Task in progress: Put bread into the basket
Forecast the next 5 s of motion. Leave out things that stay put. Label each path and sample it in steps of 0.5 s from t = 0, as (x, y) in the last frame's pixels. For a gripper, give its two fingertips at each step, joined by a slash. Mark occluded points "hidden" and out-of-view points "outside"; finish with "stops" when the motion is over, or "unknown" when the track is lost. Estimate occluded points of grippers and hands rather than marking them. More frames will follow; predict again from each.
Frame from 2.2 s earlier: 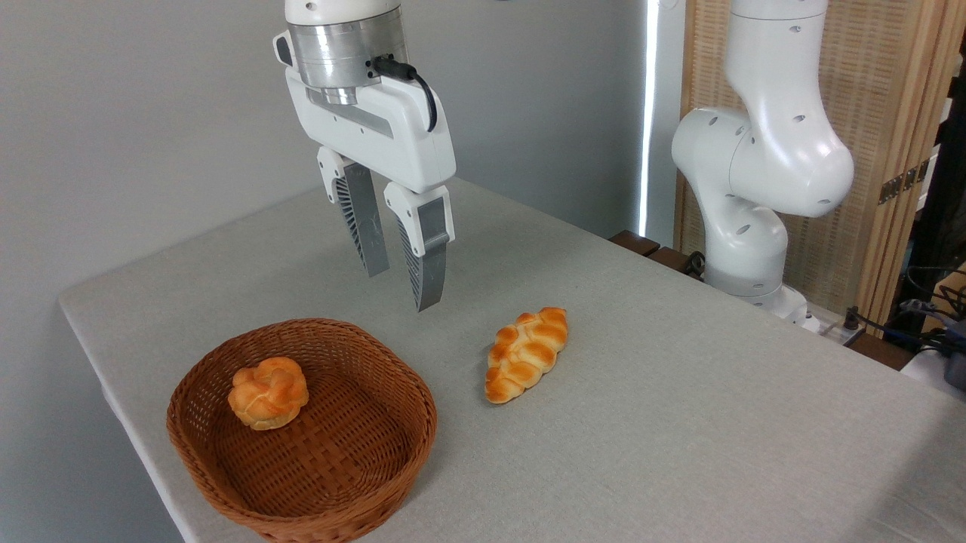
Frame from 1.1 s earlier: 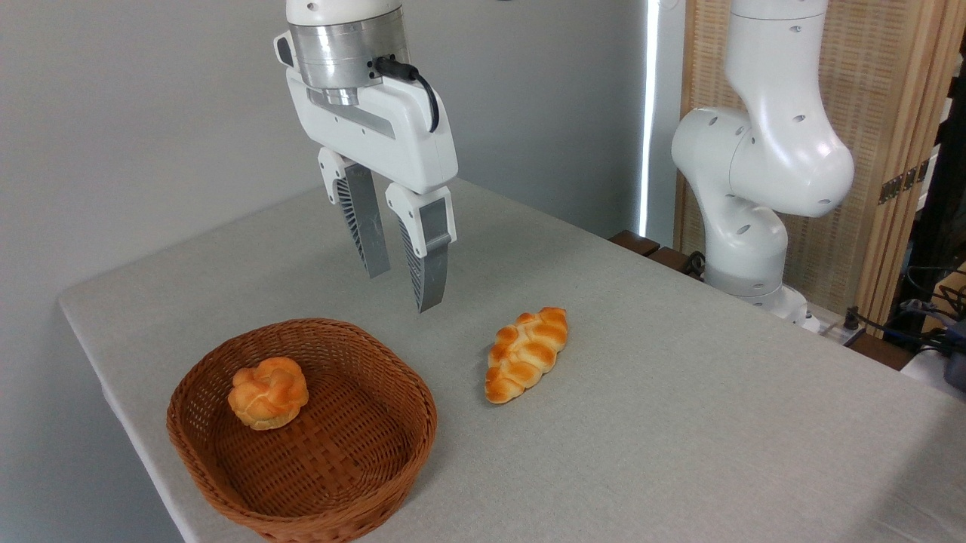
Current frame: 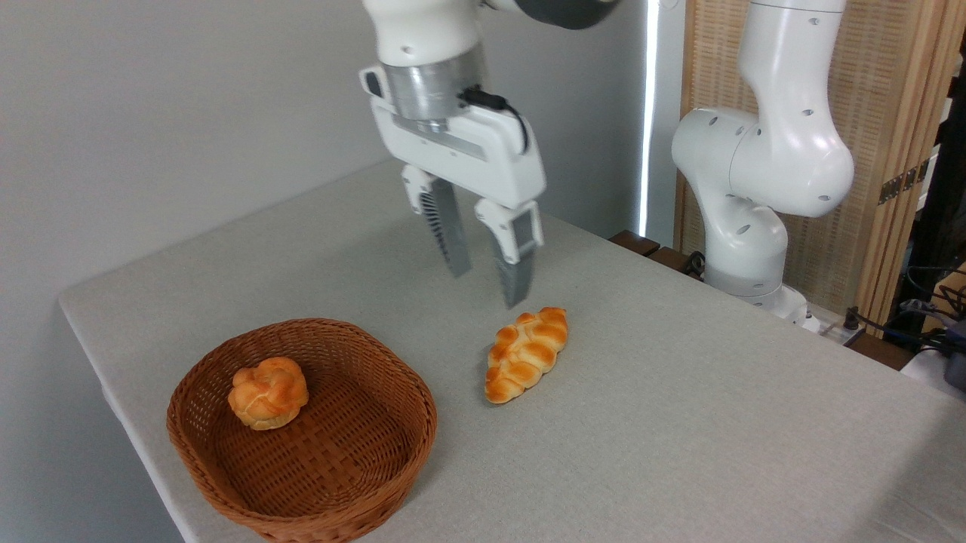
long braided bread loaf: (527, 353) (527, 353) (527, 353) (527, 353) (525, 349) (520, 340) stops
white gripper with gray fingers: (462, 273)/(516, 303) (506, 294)/(562, 323) (516, 306)/(567, 336) (519, 319)/(567, 347) (521, 324)/(567, 351) (517, 324)/(561, 355) (516, 325)/(556, 356) (520, 329)/(554, 350) stops

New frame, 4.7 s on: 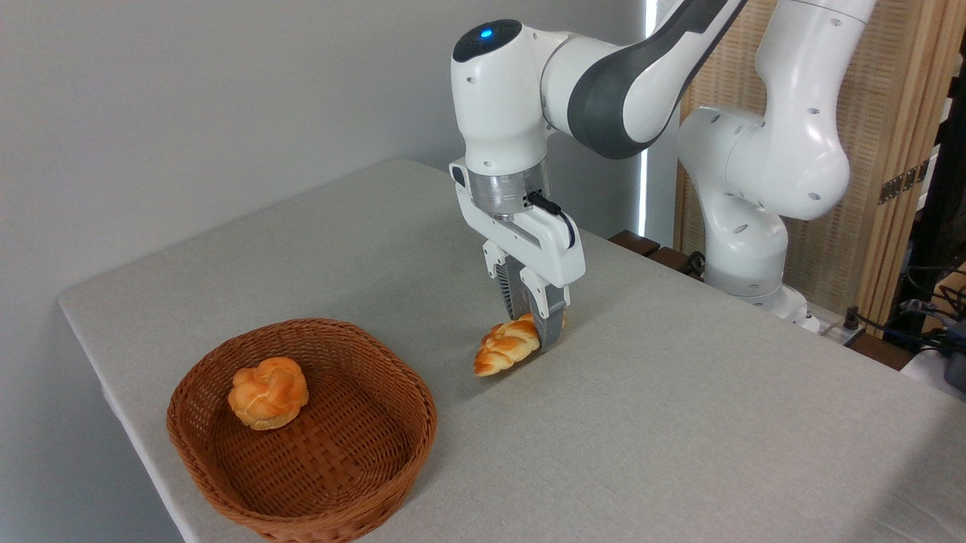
long braided bread loaf: (518, 341) (518, 341) (505, 334) (473, 325) (388, 315) (330, 315) (314, 330) (298, 345) (293, 386) (289, 416) (287, 418)
white gripper with gray fingers: (522, 330)/(549, 347) (522, 330)/(549, 347) (508, 322)/(535, 338) (478, 310)/(504, 328) (395, 301)/(421, 318) (340, 302)/(365, 319) (325, 317)/(350, 335) (311, 332)/(335, 351) (301, 332)/(332, 361) (294, 324)/(332, 363) (333, 290)/(382, 326)

